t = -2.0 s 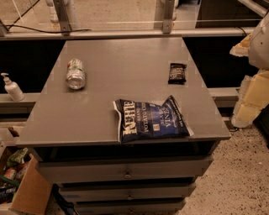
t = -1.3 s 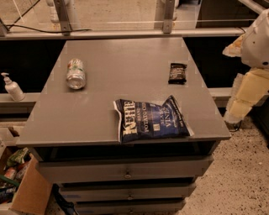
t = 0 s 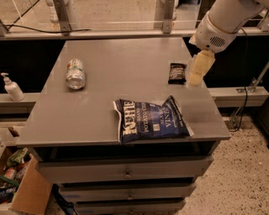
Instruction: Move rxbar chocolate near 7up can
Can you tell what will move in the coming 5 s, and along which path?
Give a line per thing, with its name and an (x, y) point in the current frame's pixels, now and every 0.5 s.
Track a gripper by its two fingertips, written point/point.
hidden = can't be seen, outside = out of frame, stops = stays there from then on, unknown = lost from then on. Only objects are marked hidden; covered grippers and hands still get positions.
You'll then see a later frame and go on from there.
black rxbar chocolate bar: (177, 73) (177, 73) (177, 73) (177, 73) (177, 73) (177, 74) (177, 75) (175, 74) (172, 72) (162, 67) (150, 65)
robot gripper: (192, 85)/(190, 42) (192, 85)/(189, 42) (191, 84)/(187, 42) (190, 86)/(185, 46) (188, 87)/(183, 50) (186, 87)/(181, 55) (182, 86)/(178, 64) (180, 82)/(177, 68) (177, 80)/(174, 66) (168, 75)/(165, 61) (156, 73)/(154, 59)

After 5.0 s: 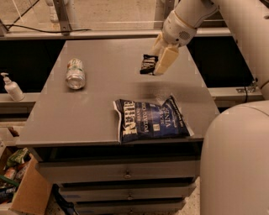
black rxbar chocolate bar: (150, 65) (132, 68) (118, 70) (107, 70) (99, 70) (98, 73) (98, 78) (96, 80) (95, 79) stops
robot gripper: (156, 73)/(154, 59) (139, 77)/(136, 62) (125, 78)/(123, 63) (114, 78)/(112, 64) (106, 79)/(104, 65) (105, 81)/(103, 68) (105, 84)/(103, 71) (103, 87)/(101, 73) (103, 89)/(99, 68) (104, 93)/(97, 59) (112, 91)/(102, 52)

